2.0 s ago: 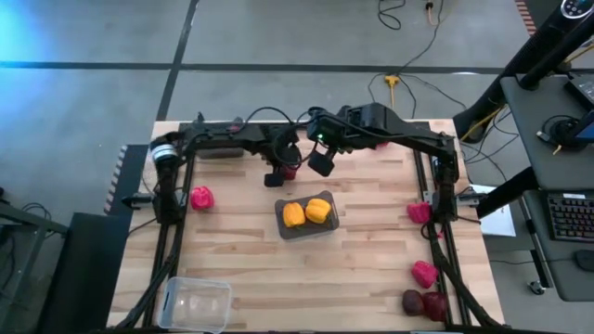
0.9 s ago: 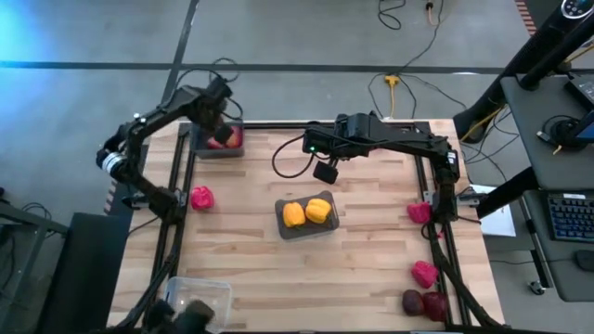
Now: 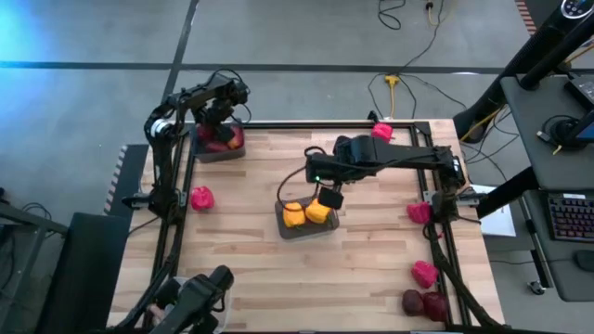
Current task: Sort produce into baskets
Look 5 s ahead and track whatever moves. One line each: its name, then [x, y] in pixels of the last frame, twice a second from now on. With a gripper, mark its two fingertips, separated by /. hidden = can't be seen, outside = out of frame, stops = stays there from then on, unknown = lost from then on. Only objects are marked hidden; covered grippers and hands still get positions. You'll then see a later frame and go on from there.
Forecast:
dark purple fruit: [413, 302] [413, 302] [413, 302] [413, 302] [413, 302] [407, 303] hidden hidden hidden hidden [310, 170]
robot's left gripper: [197, 125]/[211, 140] [213, 122]/[233, 130] [276, 124]/[289, 144] [308, 190]/[312, 219] [309, 221]/[314, 249] [305, 235]/[309, 264] [307, 229]/[311, 259] [275, 222]/[277, 251] [224, 214]/[237, 235] [195, 201]/[216, 211] [188, 189]/[211, 195]
robot's right gripper: [326, 187]/[334, 161] [346, 180]/[352, 153] [377, 222]/[384, 196] [385, 292]/[408, 280] [399, 303]/[426, 297] [395, 313]/[419, 307] [381, 308]/[397, 302] [322, 204]/[334, 194] [309, 175]/[319, 166] [307, 177]/[321, 164] [312, 176]/[326, 161]

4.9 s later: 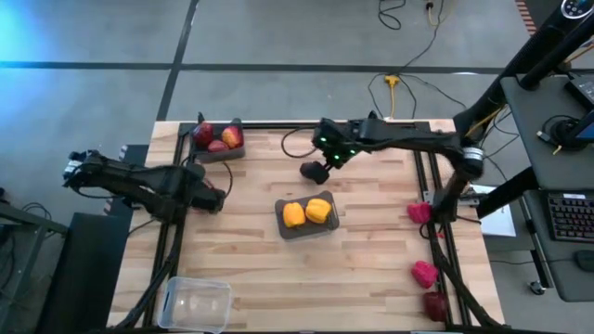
red bell pepper: hidden hidden [203, 200] [216, 209] [224, 249] [202, 293] [212, 295] [216, 290] stops
robot's left gripper: [187, 191]/[211, 197] [188, 191]/[212, 193] [196, 200]/[219, 201] [211, 196]/[227, 202] [223, 241]/[232, 258] [193, 290]/[195, 312] [207, 290]/[210, 311] [212, 277]/[220, 302] [217, 289]/[218, 320] [230, 302]/outside [234, 310]/outside
robot's right gripper: [311, 175]/[325, 161] [337, 191]/[344, 169] [370, 189]/[376, 164] [378, 183]/[385, 158] [359, 193]/[371, 172] [359, 255]/[376, 236] [371, 290]/[390, 271] [410, 319]/[426, 294] [431, 332]/[444, 307] [433, 328]/[447, 303] [431, 322]/[445, 299]

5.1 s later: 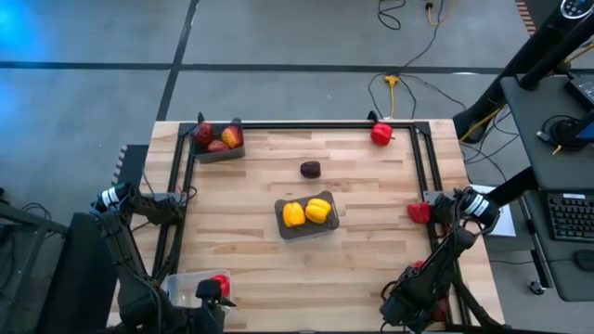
dark red apple: [434, 308] [422, 312] hidden hidden [281, 168] [272, 177] [263, 186] [258, 186] [253, 186] [251, 186] hidden
robot's left gripper: [235, 308]/outside [238, 303]/outside [240, 295]/[241, 326] [240, 272]/[248, 292] [244, 240]/[254, 249] [228, 214]/[238, 224] [228, 190]/[237, 202] [247, 173]/[252, 187] [250, 172]/[263, 184] [251, 184]/[262, 193] [230, 166]/[242, 175]
robot's right gripper: [431, 323]/[444, 300] [416, 326]/[427, 305] [338, 281]/[351, 263] [292, 187]/[302, 171] [278, 179]/[282, 161] [274, 184]/[279, 164] [283, 184]/[291, 164] [293, 172]/[301, 148] [301, 153]/[314, 129] stops

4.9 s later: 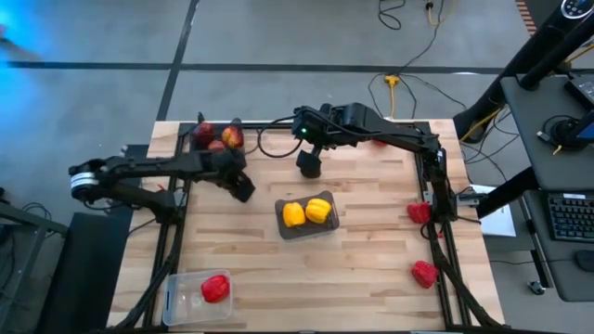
robot's left gripper: [240, 180]/[250, 188] [195, 136]/[208, 146] [196, 136]/[209, 147] [195, 143]/[207, 155] [194, 136]/[208, 148] [217, 133]/[231, 142] [265, 132]/[272, 144] [298, 150]/[302, 169] [311, 157]/[313, 176] [310, 158]/[313, 173] [281, 139]/[285, 151]
robot's right gripper: [303, 153]/[313, 128] [309, 158]/[319, 134] [322, 167]/[332, 144] [327, 174]/[336, 150] [325, 174]/[334, 150] [325, 173]/[332, 150] [332, 164]/[342, 140] [342, 154]/[359, 132] [342, 158]/[360, 138] [343, 160]/[360, 140] [342, 167]/[359, 146]

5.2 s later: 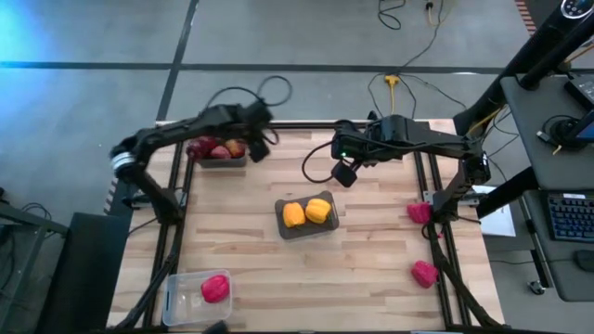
red bell pepper: hidden hidden [381, 135] [381, 135] [381, 135] [375, 143] [353, 177] [340, 221] hidden hidden [304, 270]
robot's left gripper: [252, 130]/[259, 141] [227, 140]/[239, 151] [224, 134]/[239, 148] [228, 134]/[241, 148] [240, 152]/[250, 167] [241, 172]/[251, 184] [240, 193]/[249, 210] [241, 224]/[245, 248] [239, 251]/[242, 276] [257, 247]/[260, 271] [287, 250]/[289, 278]
robot's right gripper: [342, 166]/[360, 145] [341, 158]/[360, 138] [351, 147]/[371, 131] [373, 144]/[386, 125] [377, 140]/[388, 122] [373, 145]/[381, 133] [345, 181]/[353, 165] [325, 259]/[339, 246] [296, 284]/[309, 267] [299, 279]/[310, 256] [318, 276]/[332, 254]

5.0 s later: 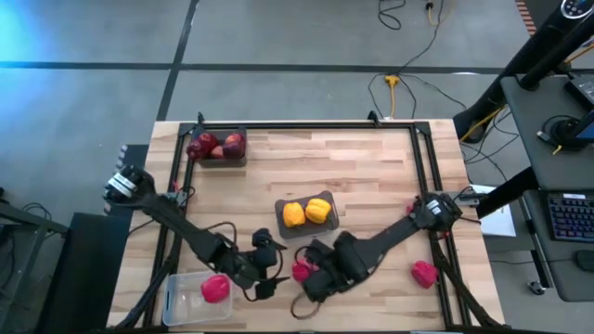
red bell pepper: [304, 270] [305, 272] [307, 276] [267, 278] [187, 293] [193, 283] [188, 278] [187, 276] [188, 277] stops
red bell pepper: [424, 274] [424, 274] [424, 274] [424, 274] [424, 274] [424, 274] [424, 274] [424, 274] [421, 278] [415, 284] [410, 289]
robot's left gripper: [287, 250]/[289, 278] [301, 257]/[304, 285] [310, 264]/[313, 288] [272, 266]/[274, 288] [190, 284]/[188, 306] [192, 272]/[192, 297] [189, 278]/[185, 306] [231, 286]/[227, 315] [234, 286]/[232, 315] [233, 283]/[232, 311] [211, 268]/[213, 292]
robot's right gripper: [318, 276]/[332, 254] [323, 285]/[339, 263] [323, 286]/[339, 264] [312, 285]/[328, 264] [290, 266]/[306, 244] [297, 273]/[312, 251] [333, 278]/[345, 254] [392, 283]/[402, 260] [412, 277]/[428, 260] [417, 288]/[430, 270] [390, 303]/[399, 290]

